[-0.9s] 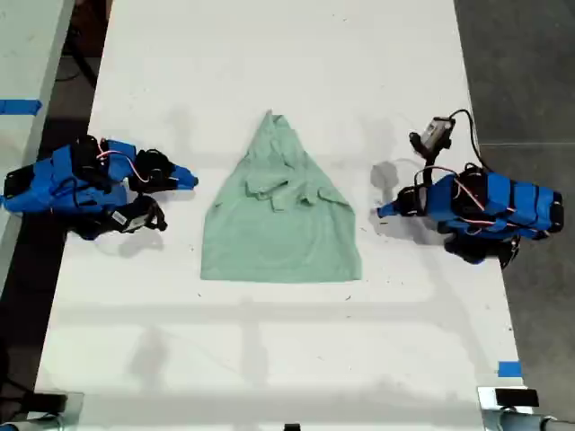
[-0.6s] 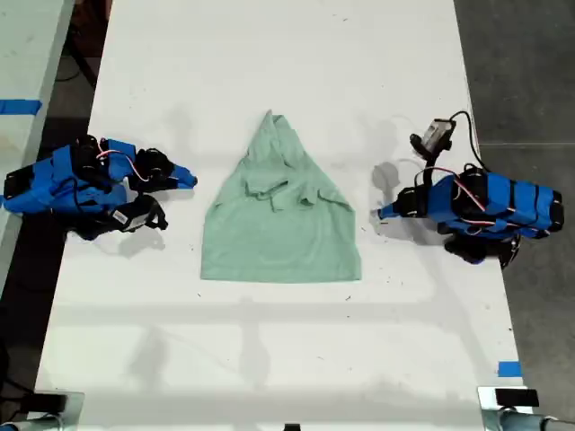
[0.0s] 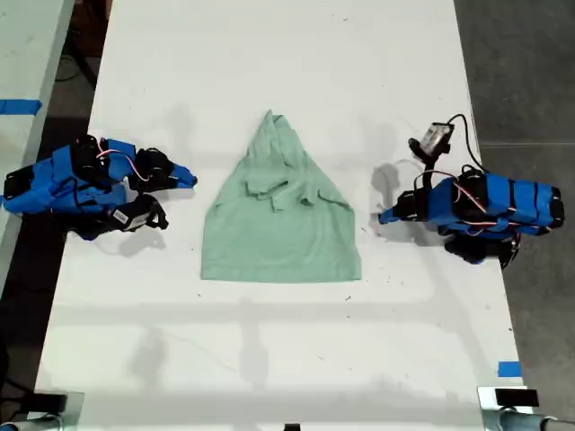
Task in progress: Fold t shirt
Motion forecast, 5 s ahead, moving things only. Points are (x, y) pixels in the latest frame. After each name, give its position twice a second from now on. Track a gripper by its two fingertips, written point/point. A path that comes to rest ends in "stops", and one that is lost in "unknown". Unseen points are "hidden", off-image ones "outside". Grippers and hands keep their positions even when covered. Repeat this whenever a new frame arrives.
green t-shirt: (279, 218) (279, 218) (279, 218) (286, 220) (295, 224) (281, 223) stops
robot's right gripper: (383, 221)/(383, 221) (375, 236)/(355, 234) (366, 240)/(348, 238) (360, 239)/(357, 239) (365, 233)/(364, 233) (317, 239)/(317, 240) (305, 250)/(288, 256) (317, 236)/(295, 243) (381, 224)/(368, 223) (378, 227)/(377, 227) (381, 223)/(380, 223)

